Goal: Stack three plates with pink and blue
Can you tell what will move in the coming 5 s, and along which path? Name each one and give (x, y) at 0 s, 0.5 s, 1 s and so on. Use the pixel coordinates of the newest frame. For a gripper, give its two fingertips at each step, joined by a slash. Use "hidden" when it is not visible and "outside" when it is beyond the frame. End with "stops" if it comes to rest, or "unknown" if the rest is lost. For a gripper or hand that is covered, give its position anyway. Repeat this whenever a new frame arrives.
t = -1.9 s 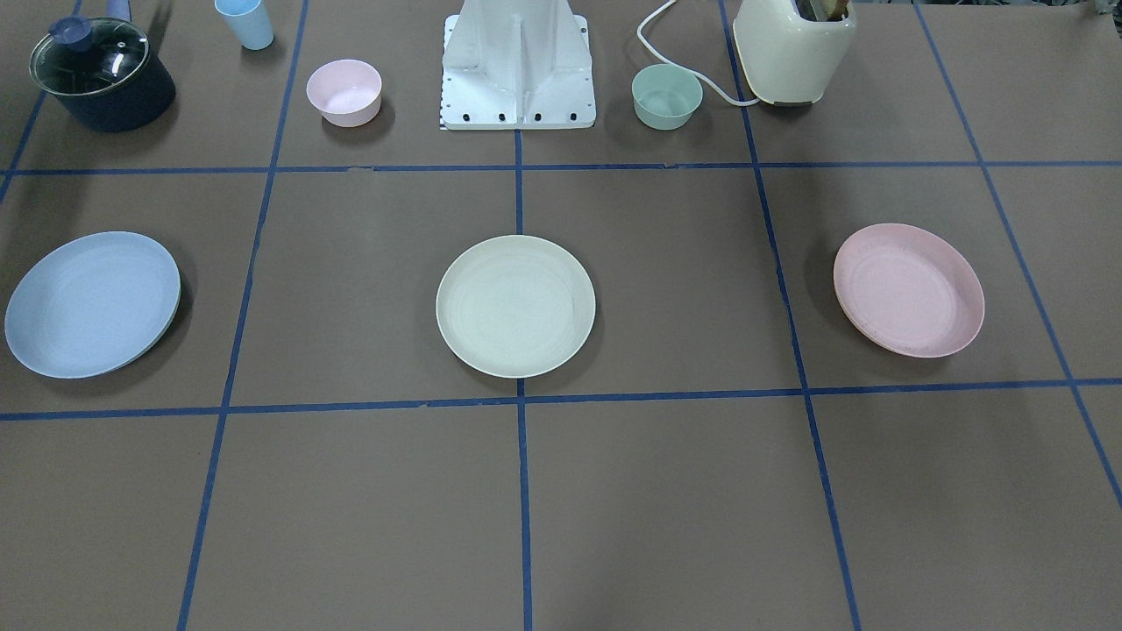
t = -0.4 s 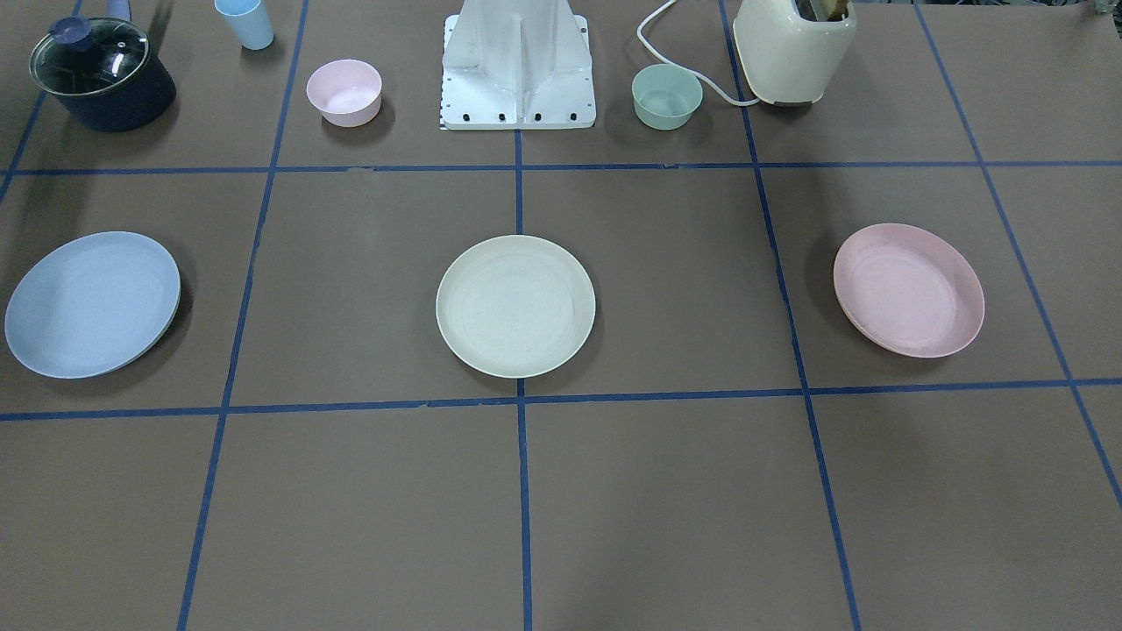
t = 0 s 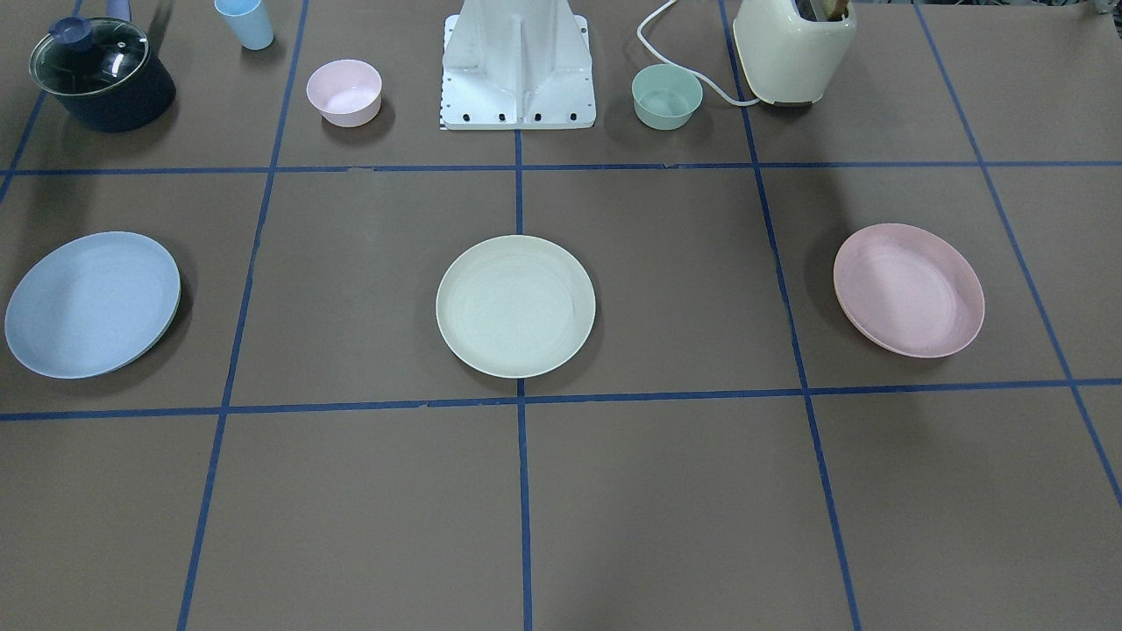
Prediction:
pink plate: (908, 289) (908, 289) (908, 289) (908, 289) (908, 289) (905, 287) (890, 279) (853, 270) (766, 266) (678, 265) (587, 285)
robot's left gripper: outside outside (1120, 298)/(1055, 267) (1057, 291)/(998, 273) (1011, 299)/(960, 288) (992, 300)/(957, 292) (964, 297)/(961, 296) (935, 287)/(932, 286) (888, 282)/(885, 281) (742, 282)/(740, 281) (612, 294)/(609, 293)

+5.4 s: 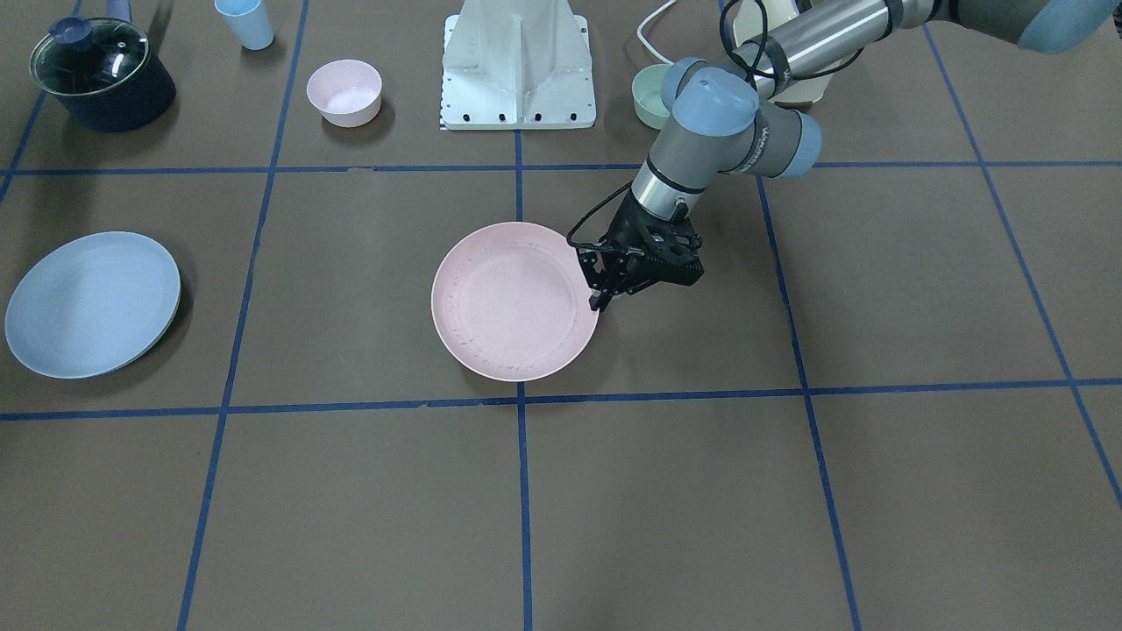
blue plate: (93, 305) (93, 305) (93, 305) (93, 305) (93, 305) (93, 305) (93, 305) (135, 315) (183, 325) (242, 331) (385, 305)
robot's left gripper: (596, 306)/(594, 306) (602, 308)/(578, 304) (666, 295)/(607, 274) (833, 292)/(764, 259) (987, 303)/(909, 265) (1000, 303)/(920, 266) stops
robot's right gripper: outside outside outside outside outside (37, 281)/outside (47, 291)/(17, 292) (39, 295)/(33, 296) (68, 314)/(65, 315) (157, 333)/(154, 334) (310, 305)/(308, 306)

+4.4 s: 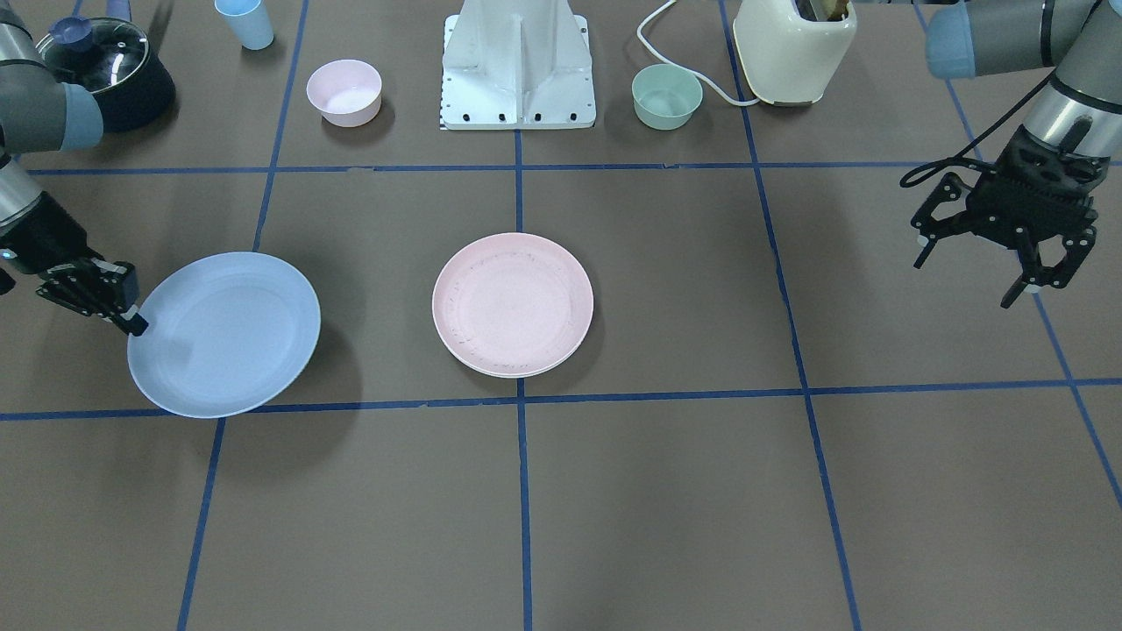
blue plate: (224, 335) (368, 308) (463, 296) (508, 297) stops
robot's left gripper: (1001, 303)/(921, 266) (1001, 303)/(921, 267) (1001, 304)/(921, 267) (1000, 305)/(921, 269) (1000, 306)/(921, 269) (1027, 300)/(949, 268) outside/(1051, 276) outside outside outside outside
robot's right gripper: (142, 334)/(139, 335) (289, 309)/(286, 309) (420, 284)/(417, 284) (439, 287)/(433, 287) (453, 297)/(399, 292) (341, 338)/(271, 329) (101, 348)/(11, 354) outside outside stops

